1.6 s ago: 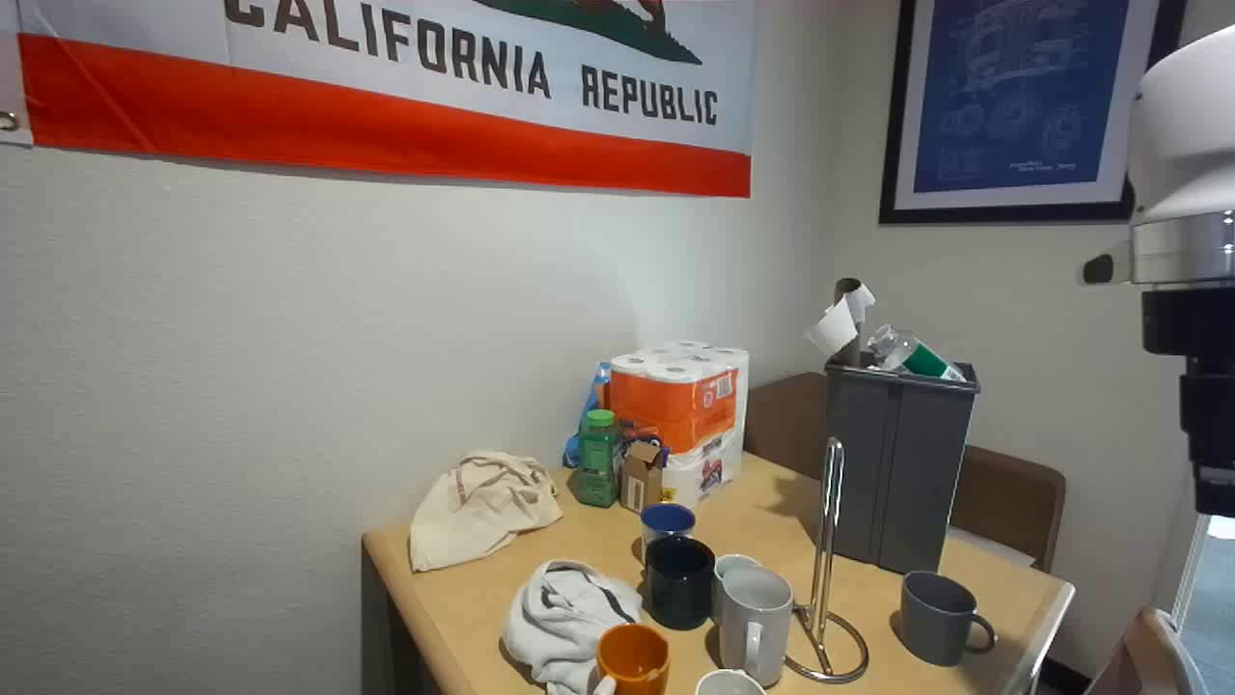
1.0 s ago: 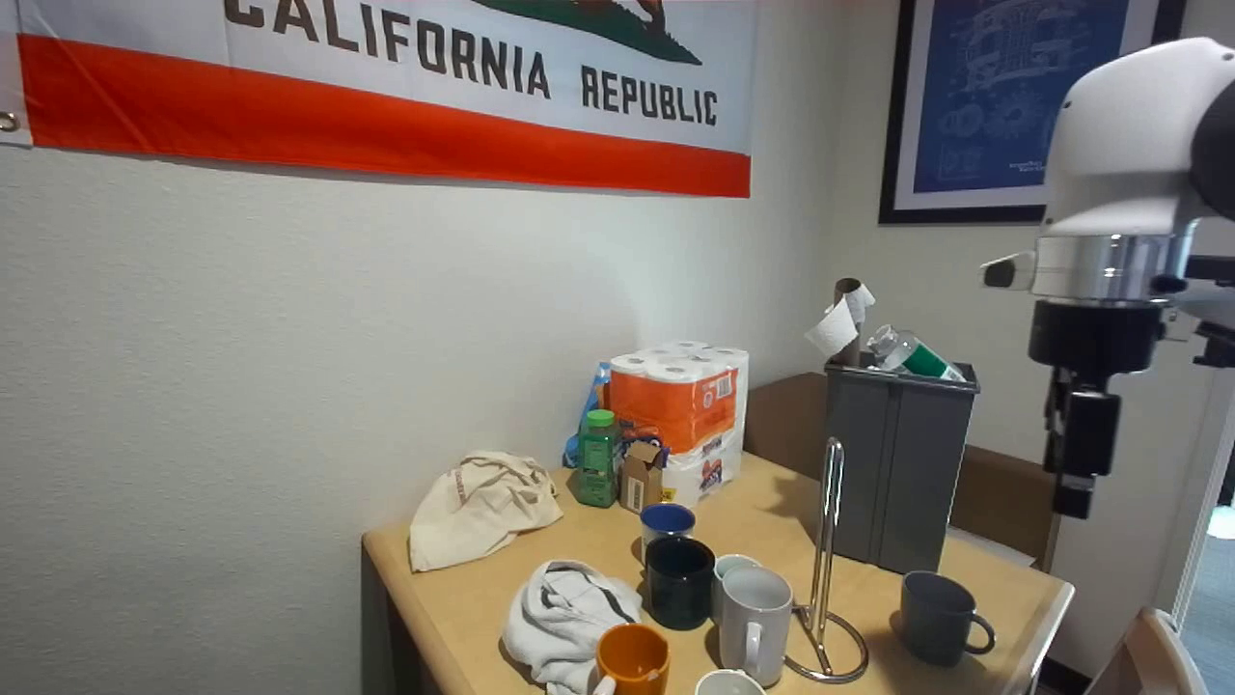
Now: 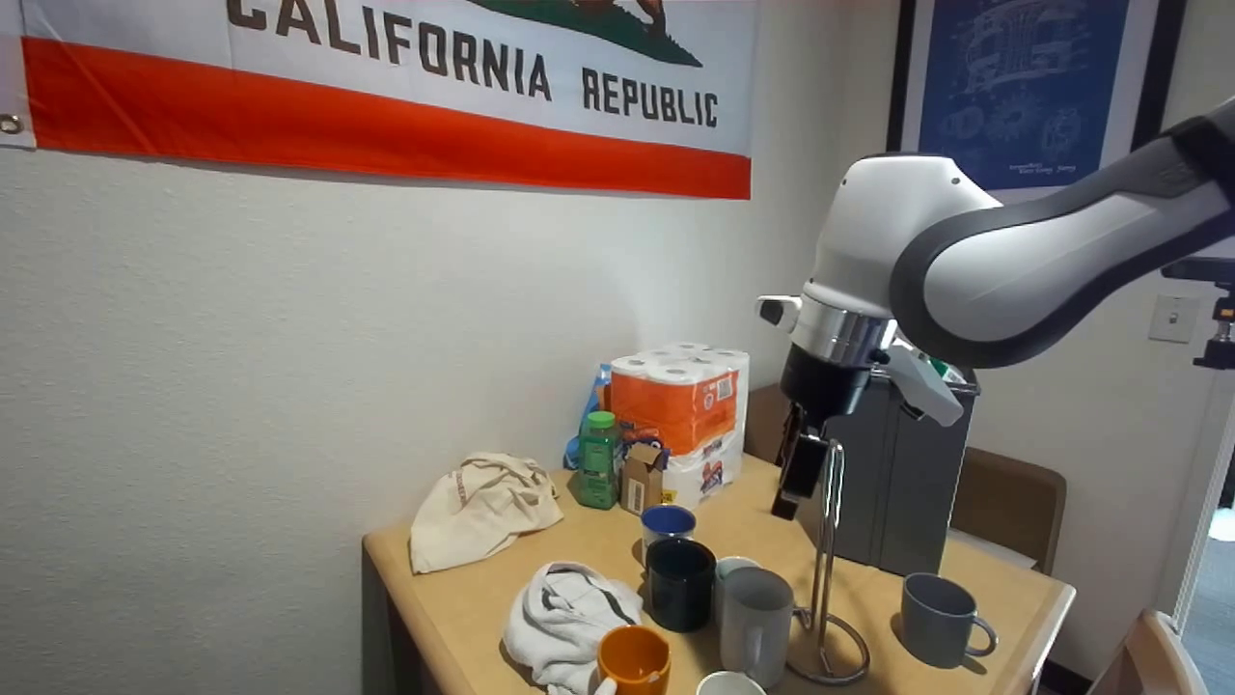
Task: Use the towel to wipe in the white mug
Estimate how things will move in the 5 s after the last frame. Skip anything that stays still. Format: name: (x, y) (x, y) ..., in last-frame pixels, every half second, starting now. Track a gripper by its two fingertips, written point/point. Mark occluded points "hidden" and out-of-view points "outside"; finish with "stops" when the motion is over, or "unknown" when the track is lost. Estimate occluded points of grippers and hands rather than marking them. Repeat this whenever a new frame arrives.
white striped towel: (569, 625) (569, 625) (569, 625) (569, 625) (569, 625) (571, 625) (570, 623) (567, 610) (575, 565) (613, 524) (646, 541)
gripper: (781, 465)/(780, 510) (719, 500)/(718, 551) (622, 547)/(617, 603) (591, 563)/(582, 619) (584, 577)/(572, 635) (582, 605)/(577, 632) (582, 623)/(581, 626) (554, 561)/(553, 564) (555, 459)/(554, 461) (627, 403)/(626, 405) (663, 446)/(663, 448)

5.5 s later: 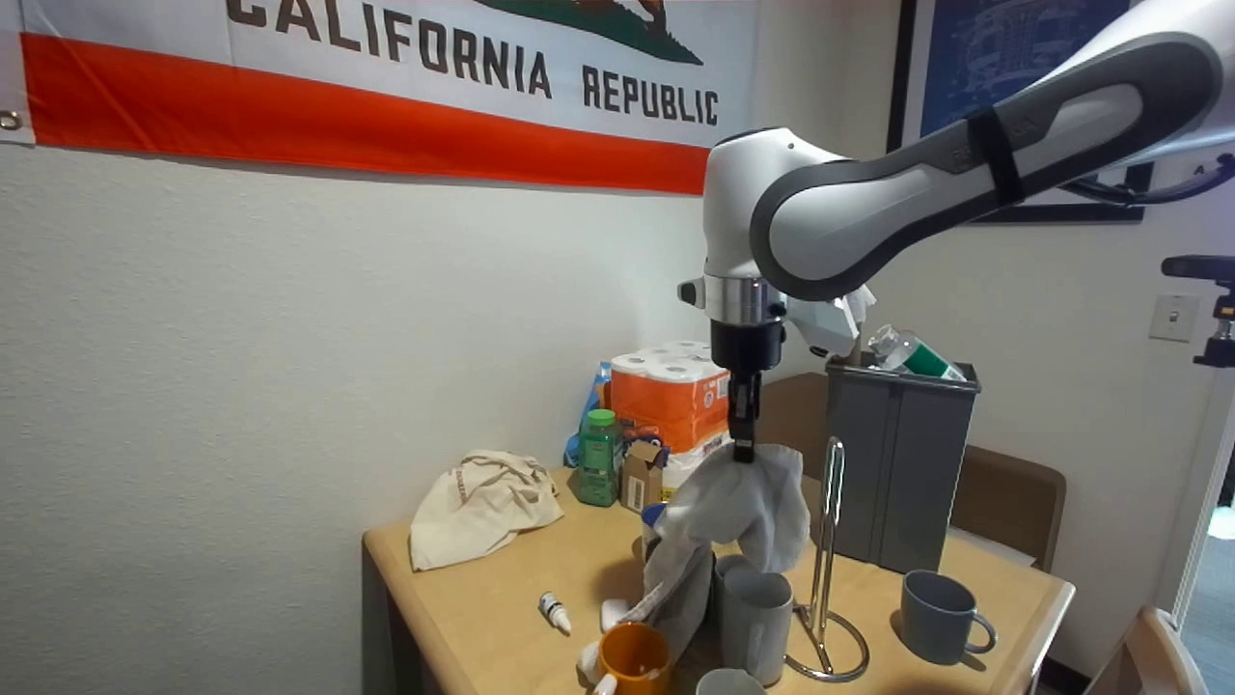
white striped towel: (714, 548) (739, 595) (743, 603) (741, 613) stops
gripper: (743, 458)/(742, 460) (769, 526)/(769, 528) (768, 535)/(767, 537) (776, 557)/(775, 559) (757, 587)/(757, 589) (756, 600)/(755, 602) (762, 601)/(762, 604) (757, 591)/(756, 594) (735, 595)/(734, 598) (750, 621)/(750, 623) (767, 603)/(767, 606)

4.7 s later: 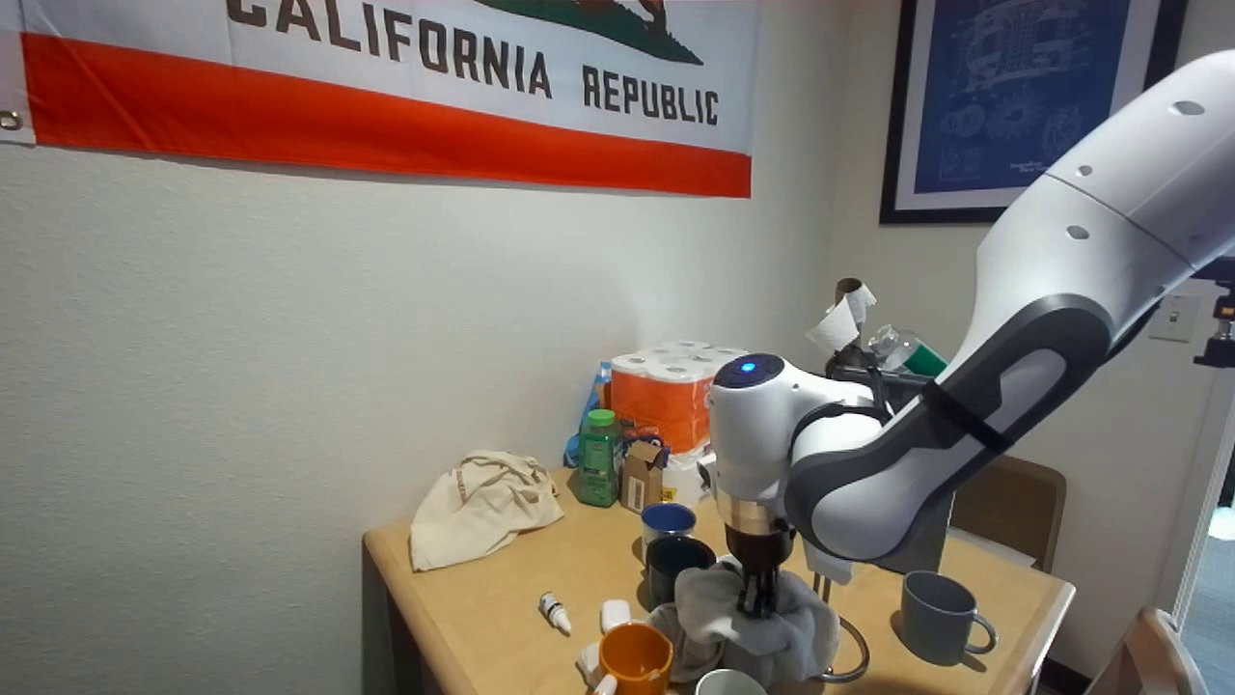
gripper: (763, 618)/(762, 620) (765, 593)/(764, 596) (737, 597)/(737, 600) (743, 625)/(742, 628) (772, 613)/(771, 615) (750, 608)/(749, 611) (729, 627)/(728, 630) (770, 636)/(769, 638) (785, 627)/(784, 630) (782, 627)/(781, 629) (769, 604)/(768, 606)

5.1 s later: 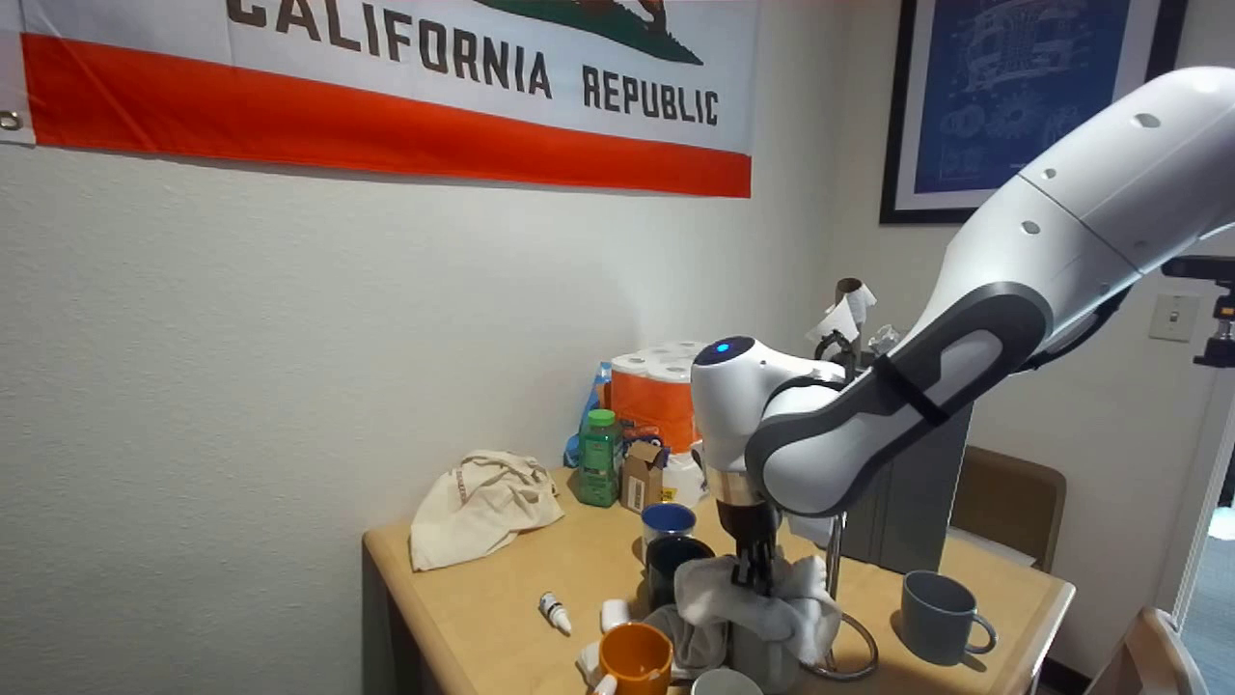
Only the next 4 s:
white striped towel: (741, 612) (724, 593) (705, 567) (682, 532) (658, 509) (645, 542) (637, 622) stops
gripper: (763, 597)/(762, 599) (734, 559)/(734, 561) (705, 476)/(704, 478) (713, 409)/(712, 411) (674, 396)/(673, 397) (665, 420)/(663, 422) (664, 443)/(657, 462) (675, 409)/(668, 438) (684, 387)/(678, 414)

